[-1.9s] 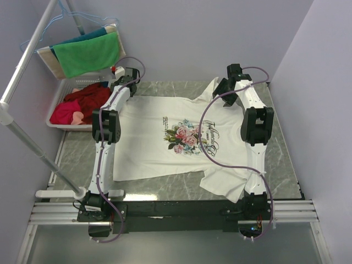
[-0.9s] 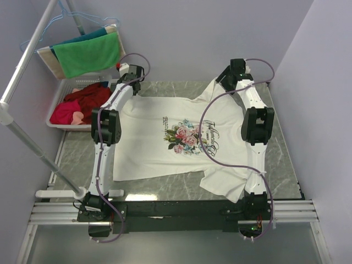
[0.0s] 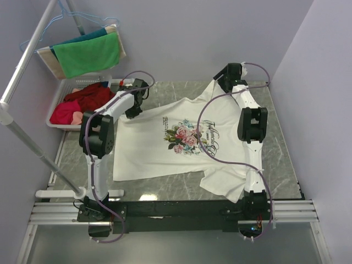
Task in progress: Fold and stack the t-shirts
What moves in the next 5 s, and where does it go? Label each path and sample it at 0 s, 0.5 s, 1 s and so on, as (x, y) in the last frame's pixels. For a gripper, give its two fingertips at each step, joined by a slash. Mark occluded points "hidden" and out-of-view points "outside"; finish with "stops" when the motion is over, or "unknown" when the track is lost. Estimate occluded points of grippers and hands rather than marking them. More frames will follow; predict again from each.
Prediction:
robot's left gripper: (131, 118)/(131, 118) (127, 125)/(127, 125) (130, 129)/(130, 129) (132, 135)/(132, 135) (134, 139)/(134, 139) (134, 138)/(134, 138) (137, 138)/(137, 138) (137, 138)/(137, 138) (137, 139)/(137, 139) (138, 135)/(138, 135) (139, 129)/(139, 129)
robot's right gripper: (215, 78)/(222, 86) (214, 78)/(220, 86) (213, 78)/(217, 85) (212, 76)/(215, 81) (206, 77)/(209, 81) (207, 77)/(210, 81) (210, 78)/(211, 81) (209, 82)/(210, 85) (206, 86)/(206, 86) (214, 84)/(216, 86) (220, 91)/(224, 94)

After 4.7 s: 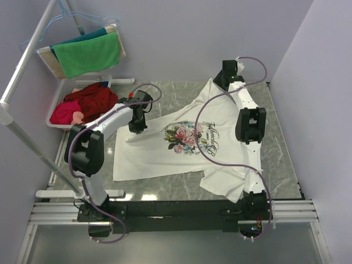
robot's left gripper: (139, 133)/(139, 133) (139, 128)/(139, 128) (134, 124)/(134, 124) (130, 122)/(130, 122) (131, 120)/(131, 120) (133, 120)/(133, 120) (133, 120)/(133, 120) (133, 118)/(133, 118) (133, 118)/(133, 118) (132, 117)/(132, 117) (124, 93)/(124, 93)
robot's right gripper: (216, 82)/(221, 85) (223, 99)/(227, 102) (227, 108)/(231, 111) (232, 115)/(235, 117) (224, 83)/(232, 89) (216, 90)/(224, 94) (218, 87)/(225, 91) (220, 87)/(224, 91) (219, 90)/(222, 93) (220, 92)/(220, 92) (232, 68)/(232, 68)

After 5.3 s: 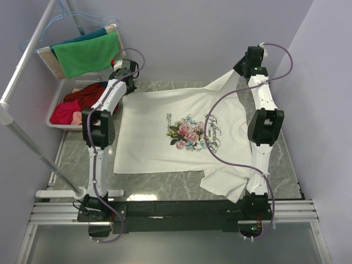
white floral t-shirt: (186, 133) (185, 137) (185, 139) (185, 144) (185, 146) stops
robot's left gripper: (127, 93)/(127, 93) (124, 90)/(124, 90) (124, 90)/(124, 90) (123, 101)/(123, 101) (123, 111)/(123, 111) (121, 114)/(121, 114) (122, 118)/(122, 118) (117, 123)/(128, 118) (119, 113)/(131, 108) (126, 116)/(137, 111) (126, 117)/(137, 112)
robot's right gripper: (235, 68)/(235, 68) (233, 81)/(233, 81) (235, 86)/(235, 86) (235, 105)/(235, 105) (236, 116)/(236, 116) (238, 118)/(238, 118) (237, 125)/(237, 125) (237, 130)/(239, 132) (236, 122)/(238, 125) (226, 121)/(229, 124) (227, 125)/(229, 126)

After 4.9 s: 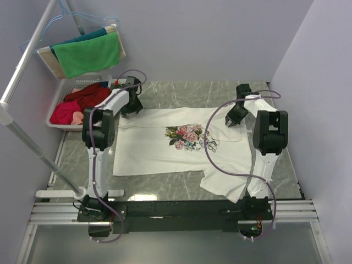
robot's left gripper: (127, 118)/(137, 113) (127, 112)/(138, 107) (120, 105)/(131, 100) (128, 101)/(139, 96) (132, 120)/(142, 116) (125, 124)/(135, 120) (122, 119)/(132, 115) (123, 116)/(136, 112) stops
robot's right gripper: (227, 124)/(229, 126) (228, 126)/(230, 127) (232, 126)/(233, 127) (234, 116)/(236, 117) (224, 116)/(226, 117) (219, 124)/(221, 124) (226, 119)/(228, 120) (211, 120)/(218, 121) (215, 126)/(216, 126) (211, 130)/(212, 130) (213, 132)/(213, 132)

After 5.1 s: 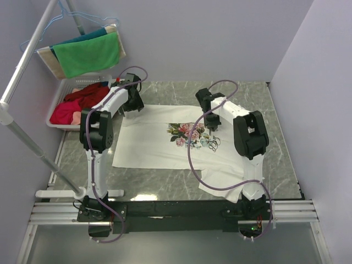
robot's left gripper: (125, 116)/(138, 111) (125, 116)/(138, 111) (125, 116)/(138, 111) (126, 116)/(140, 111) (134, 117)/(148, 113) stops
robot's right gripper: (214, 130)/(214, 130) (215, 123)/(215, 123) (219, 123)/(222, 124) (207, 125)/(210, 125) (207, 130)/(210, 130) (212, 127)/(213, 127) (224, 126)/(225, 126) (224, 118)/(226, 118) (220, 121)/(223, 122) stops

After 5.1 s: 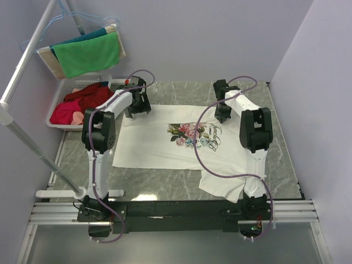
robot's right gripper: (222, 123)/(222, 123) (220, 119)/(220, 119) (209, 133)/(209, 133) (209, 137)/(215, 138) (225, 119)/(230, 120) (236, 136)/(240, 138) (237, 141)/(241, 143) (237, 141)/(239, 142) (240, 141)/(240, 141) (243, 143)/(243, 143) (246, 144)/(246, 144)

